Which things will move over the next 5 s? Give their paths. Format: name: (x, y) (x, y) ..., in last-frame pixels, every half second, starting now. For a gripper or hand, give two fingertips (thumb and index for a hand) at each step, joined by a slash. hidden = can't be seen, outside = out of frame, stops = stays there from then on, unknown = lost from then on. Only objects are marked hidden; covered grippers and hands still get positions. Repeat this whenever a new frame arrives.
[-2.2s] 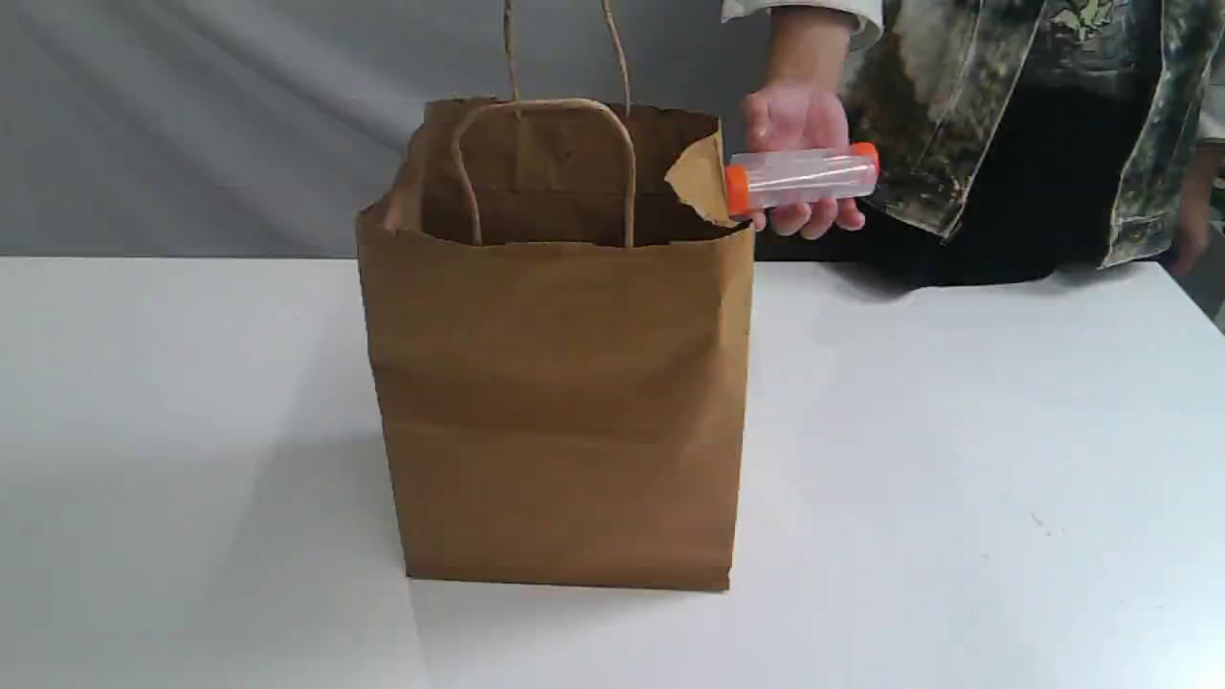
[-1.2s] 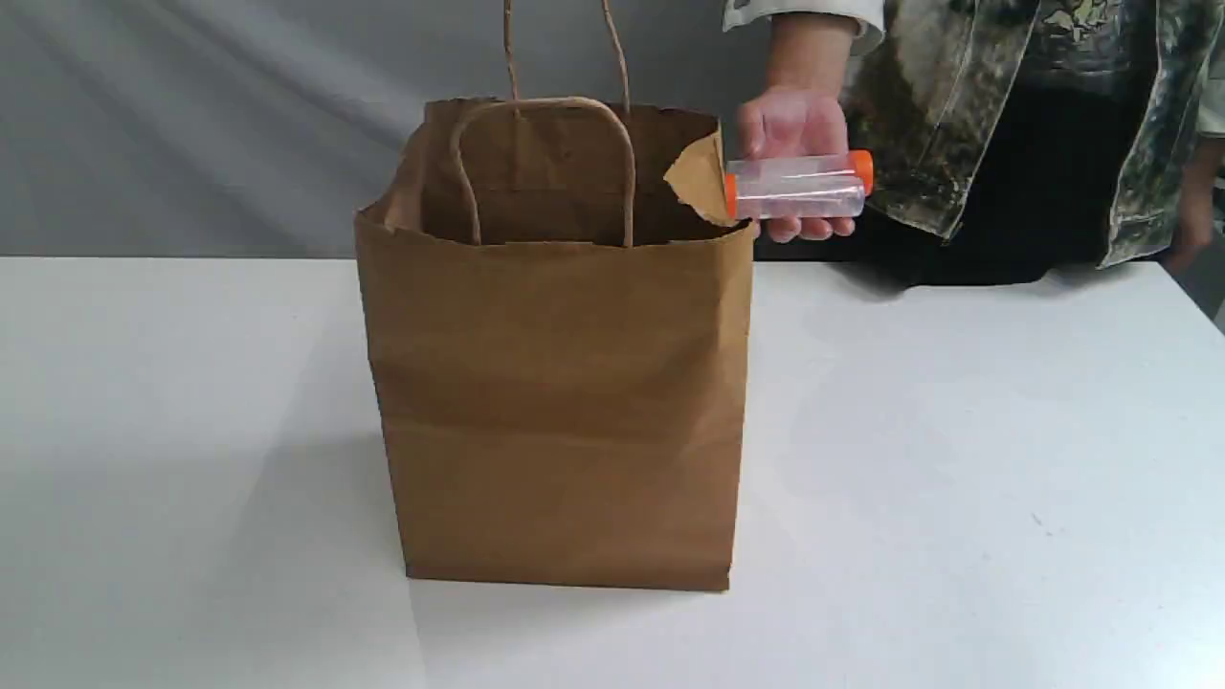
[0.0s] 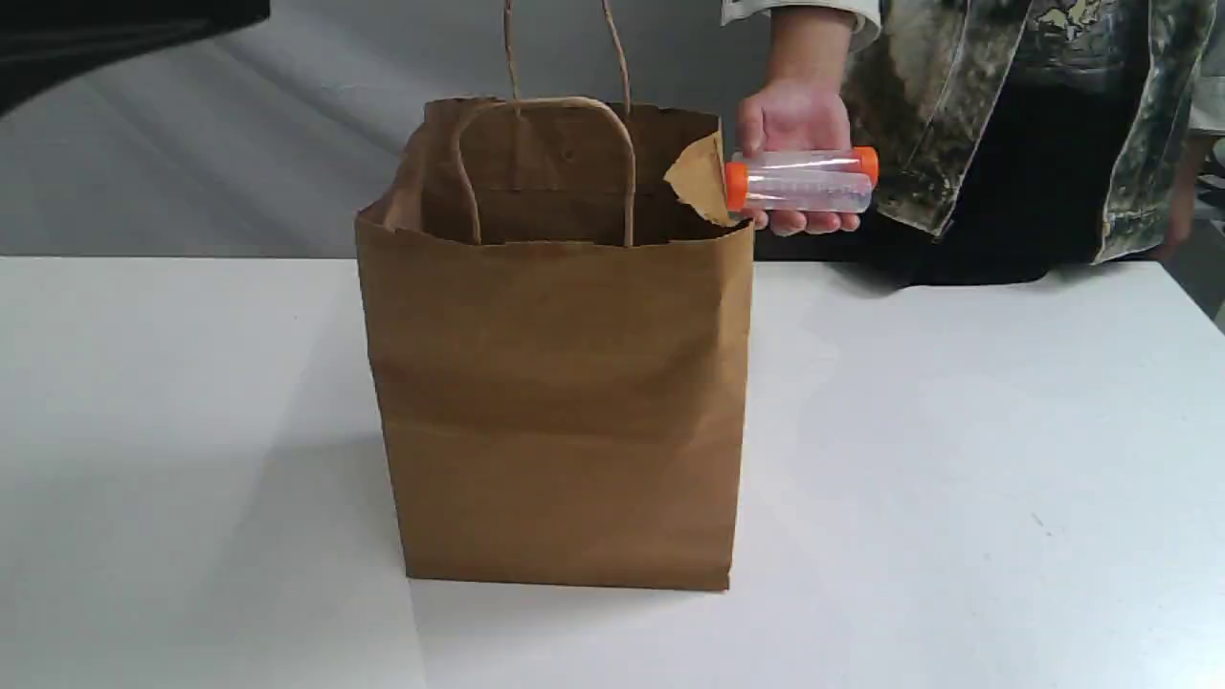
brown paper bag: (557, 350) (557, 350) (557, 350) (557, 350) (557, 350) (557, 350) (557, 350) (559, 348) (561, 346) (555, 332) (549, 317)
clear tube with orange cap: (798, 189) (799, 195) (800, 201) (803, 197) (810, 205) (812, 213) stops
clear tube with orange cap: (806, 168) (808, 173) (810, 178) (812, 174) (818, 180) (820, 187) stops
right gripper: outside outside outside outside (829, 63)/(863, 84) (765, 75)/(810, 98) (685, 90)/(745, 115) (671, 125)/(739, 144) (656, 161)/(733, 172) (663, 163)/(721, 170) (671, 166)/(709, 168)
hand on the left: (748, 151)/(758, 226) (749, 157)/(760, 232) (750, 163)/(762, 237) (755, 156)/(764, 234) (759, 164)/(770, 243) (762, 173)/(772, 250) stops

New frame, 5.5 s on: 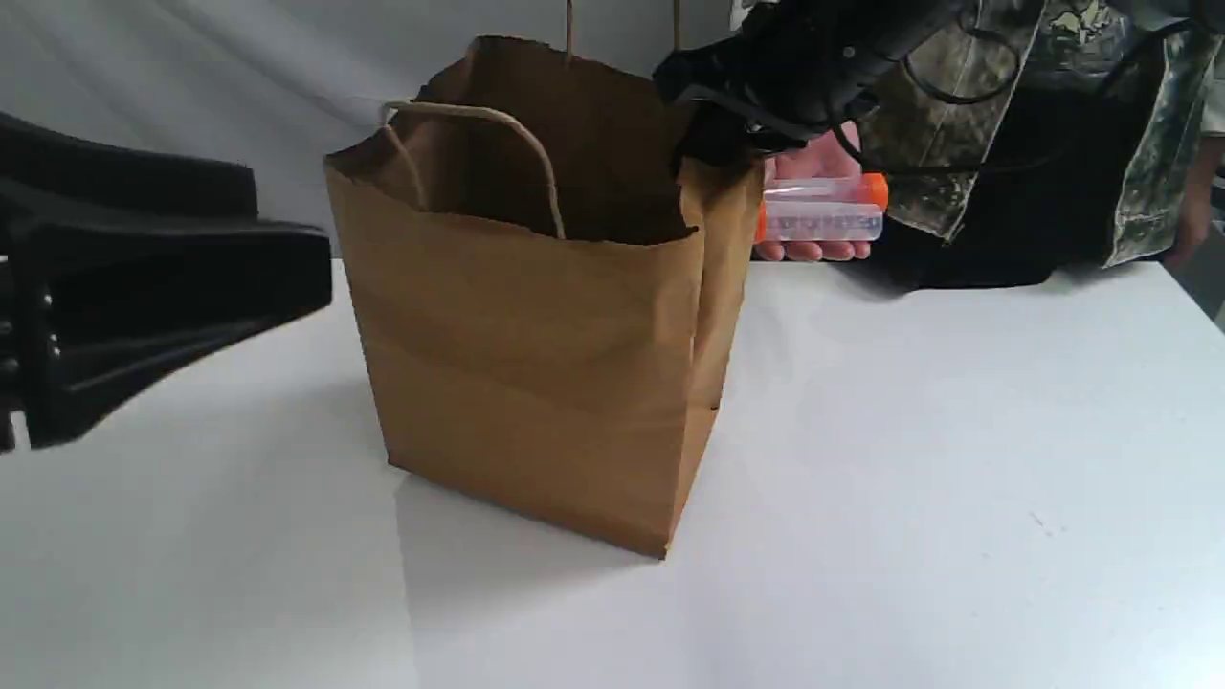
brown paper bag: (544, 302) (505, 331) (487, 351) (465, 368) (465, 374) (474, 364) (483, 352) (500, 337) (513, 327) (505, 340) (501, 349)
clear tube with orange cap: (812, 222) (813, 223) (812, 224) (813, 224) (708, 71) hidden hidden hidden hidden hidden hidden
clear tube with orange cap: (819, 195) (821, 195) (820, 196) (820, 197) (714, 49) hidden hidden hidden hidden hidden hidden
left gripper: (329, 268)/(255, 193) (354, 226)/(274, 85) (425, 167)/(368, 77) (471, 56)/(450, 40) (509, 2)/(487, 0) (511, 0)/(488, 0) (504, 0)/(481, 0) (503, 20)/(480, 12) (483, 136)/(459, 113) (477, 201)/(437, 157) outside
right gripper: (678, 168)/(697, 167) (649, 199)/(675, 197) (636, 225)/(665, 219) (657, 244)/(680, 243) (690, 260)/(711, 265) (685, 237)/(708, 242) (674, 205)/(697, 210) (667, 176)/(692, 177) (649, 167)/(670, 165) (615, 173)/(638, 170) outside
hand on the left: (764, 182)/(771, 258) (764, 183)/(774, 258) (764, 184)/(773, 258) (765, 184)/(775, 258) (658, 44)/(670, 96) outside outside outside (733, 168)/(712, 184) (665, 132)/(650, 146) (617, 105)/(605, 119)
hand on the right: (1181, 245)/(1170, 270) (1180, 243)/(1169, 268) (1178, 243)/(1167, 267) (1176, 243)/(1164, 266) (1172, 238)/(1162, 261) (1171, 239)/(1165, 263) (1171, 241)/(1170, 267) (1163, 242)/(1172, 270) (1106, 230)/(1120, 255) (1022, 208)/(1022, 231) (961, 202)/(954, 225)

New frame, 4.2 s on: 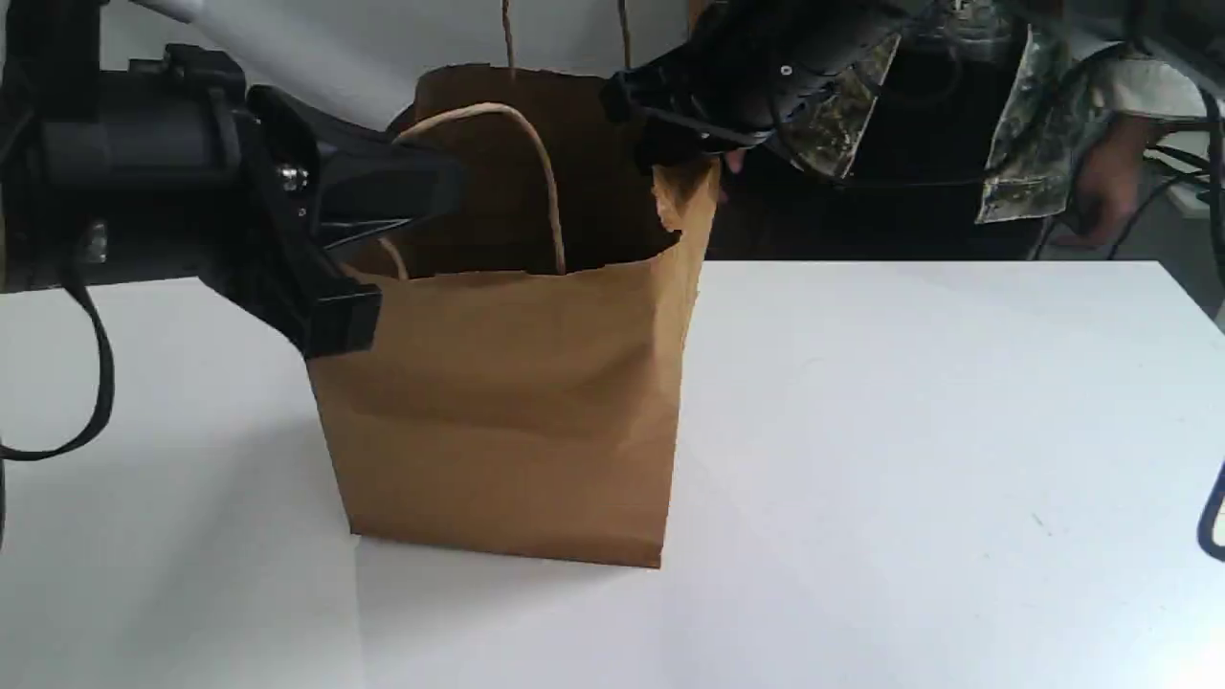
brown paper bag: (509, 327) (502, 348) stops
left gripper: (463, 186)/(438, 165) (486, 211)/(436, 151) outside outside outside outside outside outside outside outside outside
right gripper: (634, 167)/(653, 165) (603, 178)/(628, 174) outside outside outside outside outside outside outside outside outside
hand on the left: (733, 168)/(712, 184) (620, 107)/(609, 121) (615, 104)/(603, 118) (610, 101)/(597, 116) (607, 98)/(593, 115) (628, 96)/(611, 112) (654, 97)/(637, 115) (681, 98)/(668, 122) (674, 100)/(659, 124) (616, 109)/(596, 128) (516, 120)/(501, 144)
hand on the right: (1079, 222)/(1087, 245) (984, 199)/(978, 222) (945, 205)/(938, 227) (907, 211)/(898, 232) (890, 211)/(881, 232) (892, 224)/(883, 246) (907, 235)/(897, 258) (940, 242)/(929, 263) (963, 240)/(951, 262) (948, 226)/(936, 251) (846, 188)/(839, 216)

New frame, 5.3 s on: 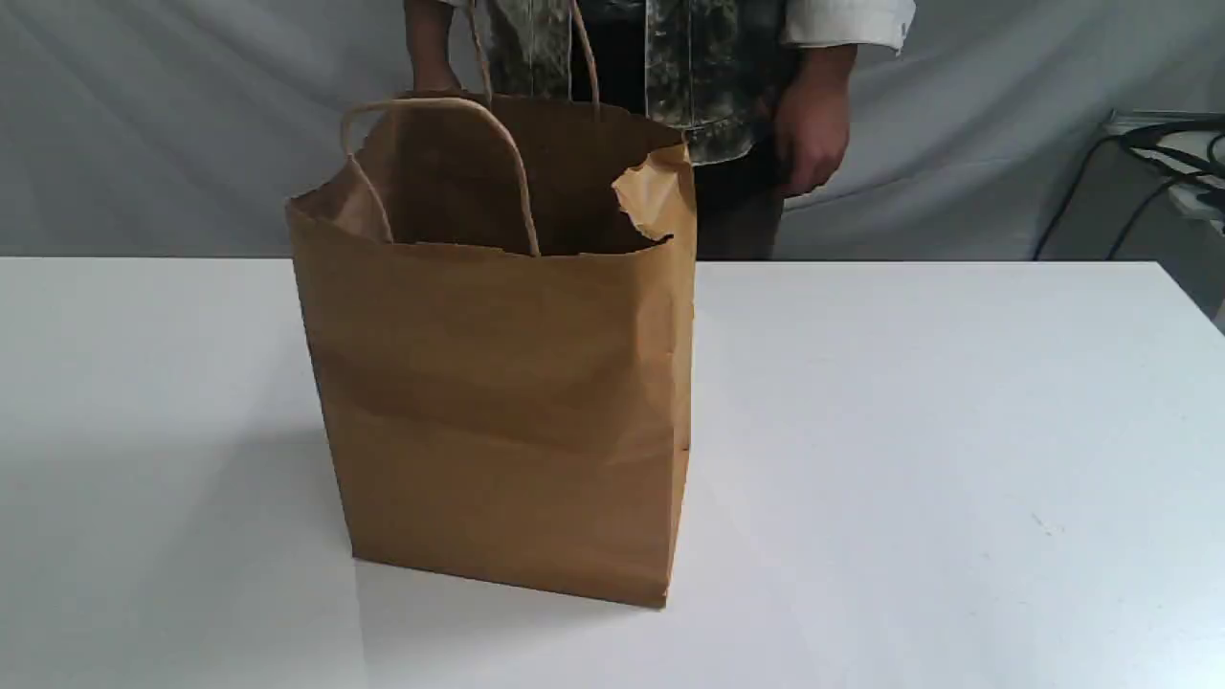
hand on the left: (456, 126)/(444, 153) (465, 127)/(454, 155) (456, 130)/(444, 159) (295, 189)/(285, 216) (237, 201)/(241, 235) (237, 203)/(243, 234) (226, 202)/(233, 233) (214, 205)/(223, 235) (201, 203)/(210, 231) (191, 198)/(199, 225) (186, 203)/(192, 232)
hand on the right: (785, 165)/(781, 195) (812, 192)/(803, 222) (842, 216)/(833, 243) outside outside outside outside outside outside outside outside

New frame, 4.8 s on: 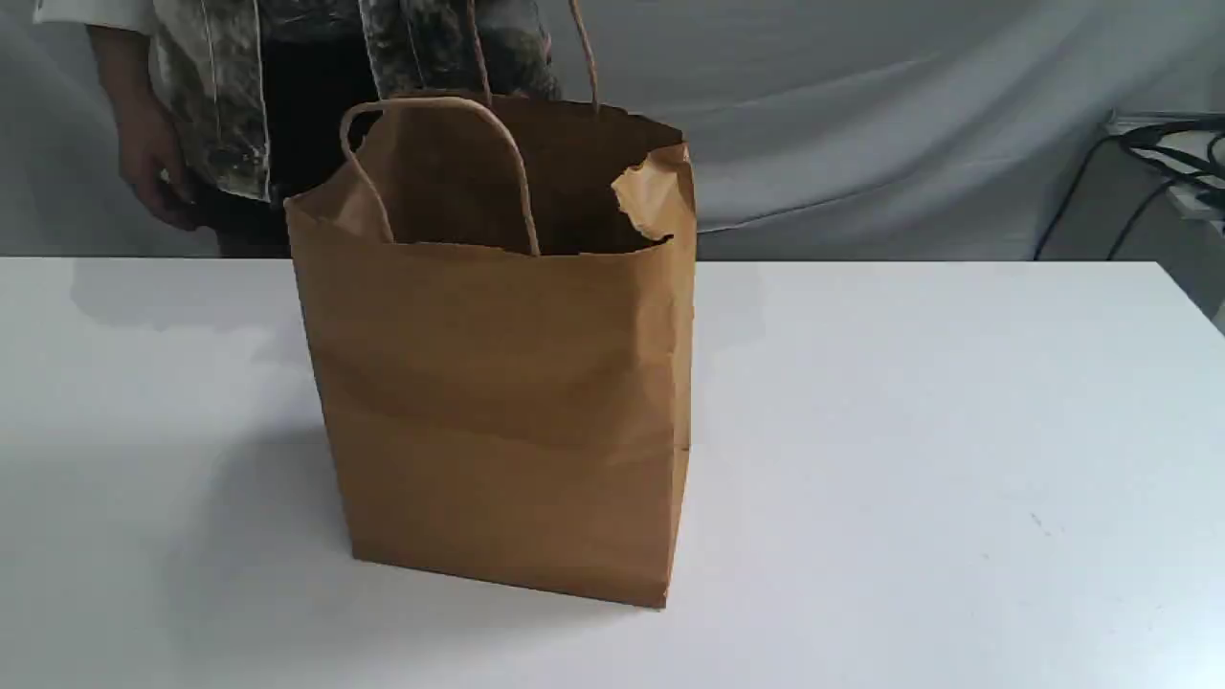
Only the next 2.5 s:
hand on the left: (190, 199)/(195, 228) (182, 209)/(188, 237) (202, 191)/(206, 220) (222, 173)/(224, 202) (228, 164)/(228, 191) (214, 167)/(211, 191)

